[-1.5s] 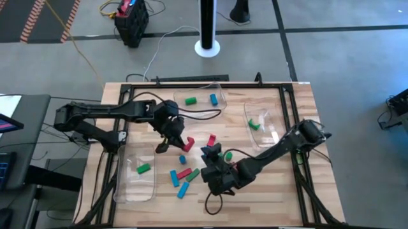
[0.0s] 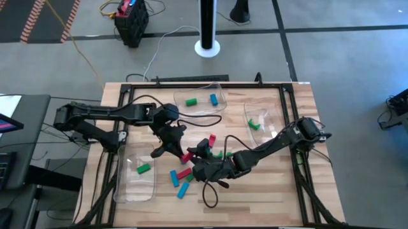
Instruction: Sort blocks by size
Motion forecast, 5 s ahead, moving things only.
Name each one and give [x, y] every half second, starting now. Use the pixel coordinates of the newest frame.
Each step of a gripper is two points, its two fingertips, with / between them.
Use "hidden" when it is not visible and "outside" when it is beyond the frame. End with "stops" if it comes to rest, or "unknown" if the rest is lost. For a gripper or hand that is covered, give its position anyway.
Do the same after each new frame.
red arch block: [187, 157] [191, 155] [196, 152] [209, 142] [234, 121] [247, 110] hidden hidden hidden hidden hidden
robot's left gripper: [182, 157]/[182, 157] [182, 156]/[181, 157] [183, 152]/[180, 155] [177, 135]/[176, 140] [176, 147]/[175, 151] [179, 155]/[176, 160] [179, 160]/[176, 165] stops
robot's right gripper: [189, 156]/[188, 148] [189, 155]/[188, 149] [192, 154]/[191, 148] [211, 143]/[212, 137] [238, 122]/[241, 116] [251, 110]/[256, 104] [255, 112]/[260, 107] [257, 126]/[262, 122] [257, 130]/[263, 126] [256, 129]/[263, 125] [255, 124]/[261, 120]

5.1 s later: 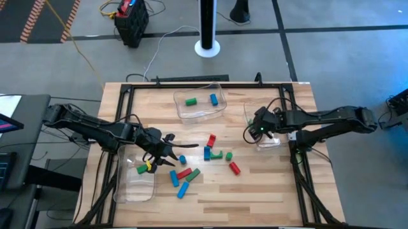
blue cylinder block: [182, 160] [182, 160] [182, 160] [182, 160] hidden hidden hidden [190, 156] [190, 156] [190, 156] hidden
robot's left gripper: [178, 161]/[175, 166] [177, 164]/[174, 169] [178, 169]/[175, 173] [184, 173]/[180, 180] [186, 170]/[183, 178] [186, 170]/[184, 177] [186, 166]/[184, 174] [187, 166]/[186, 170] [187, 166]/[186, 170] [190, 165]/[188, 169] [195, 153]/[193, 157]
robot's right gripper: [254, 124]/[260, 119] [241, 127]/[246, 121] [232, 138]/[235, 130] [229, 145]/[231, 136] [228, 146]/[230, 138] [228, 146]/[230, 138] [228, 146]/[230, 138] [228, 146]/[230, 137] [228, 146]/[230, 137] [226, 148]/[228, 139] [221, 157]/[222, 147]

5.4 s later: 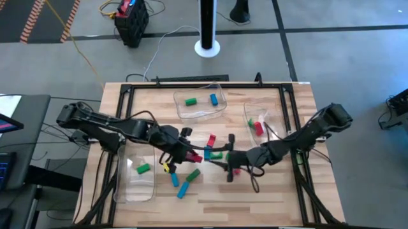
long red rectangular block: [194, 157] [190, 163] [186, 167] [185, 168] [185, 169] [185, 170] [185, 164] [183, 155] [181, 151] stops
robot's left gripper: [197, 156]/[195, 161] [192, 164]/[189, 168] [188, 166]/[185, 170] [188, 168]/[184, 171] [187, 169]/[184, 172] [188, 167]/[182, 173] [183, 149]/[179, 157] [176, 144]/[175, 152] [180, 142]/[180, 151] [180, 145]/[179, 149] [179, 146]/[179, 149]
robot's right gripper: [209, 161]/[210, 151] [196, 169]/[196, 160] [190, 172]/[190, 162] [189, 173]/[188, 167] [189, 173]/[188, 168] [190, 174]/[189, 170] [190, 167]/[190, 162] [187, 156]/[188, 152] stops

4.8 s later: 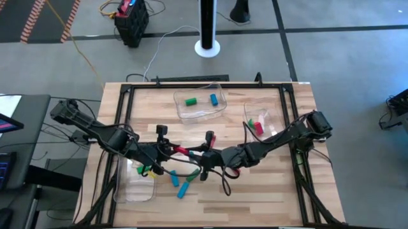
long red rectangular block: [181, 150] [177, 148] [168, 148] [154, 150] [140, 160] hidden hidden hidden hidden hidden hidden
robot's left gripper: [179, 146]/[179, 149] [175, 145]/[175, 148] [168, 144]/[168, 146] [147, 149]/[147, 151] [132, 158]/[132, 161] [131, 161]/[130, 164] [132, 163]/[132, 166] [133, 162]/[133, 168] [137, 160]/[137, 168] [156, 163]/[154, 171] [167, 161]/[165, 169]
robot's right gripper: [185, 154]/[186, 149] [186, 155]/[187, 148] [187, 156]/[188, 148] [191, 158]/[192, 149] [194, 160]/[194, 152] [195, 161]/[196, 153] [195, 161]/[196, 153] [195, 161]/[196, 153] [196, 161]/[197, 153] [198, 161]/[198, 154] [204, 164]/[204, 157]

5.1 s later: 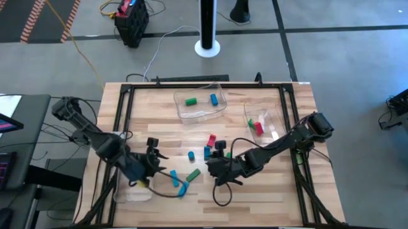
robot's left gripper: [168, 159]/[166, 167] [176, 156]/[174, 164] [180, 155]/[179, 162] [183, 161]/[180, 169] [196, 163]/[194, 170] [202, 160]/[200, 167] [191, 169]/[188, 176] [193, 155]/[192, 162] [194, 151]/[192, 159] [193, 154]/[193, 160] [194, 155]/[193, 160]
robot's right gripper: [206, 163]/[206, 156] [220, 153]/[221, 146] [225, 154]/[227, 147] [225, 157]/[226, 149] [227, 159]/[228, 151] [230, 162]/[232, 155] [233, 165]/[234, 157] [232, 164]/[233, 156] stops

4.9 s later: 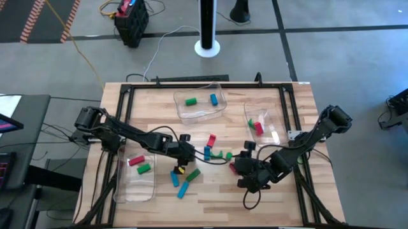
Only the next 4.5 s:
blue cylinder block: hidden [193, 151] [189, 139] [189, 140] [189, 140] [190, 141] [191, 142] [191, 140] [195, 128] [200, 102]
robot's left gripper: [194, 155]/[193, 160] [195, 148]/[195, 153] [190, 136]/[189, 142] [190, 136]/[190, 143] [190, 137]/[189, 144] [191, 139]/[190, 146] [191, 139]/[190, 145] [190, 139]/[189, 147] [184, 131]/[183, 141] [184, 139]/[183, 148]
robot's right gripper: [230, 163]/[232, 155] [225, 158]/[228, 150] [207, 151]/[209, 143] [198, 147]/[201, 138] [193, 149]/[196, 137] [190, 146]/[194, 134] [190, 144]/[192, 136] [191, 143]/[193, 135] [195, 132]/[197, 124] [201, 107]/[204, 101]

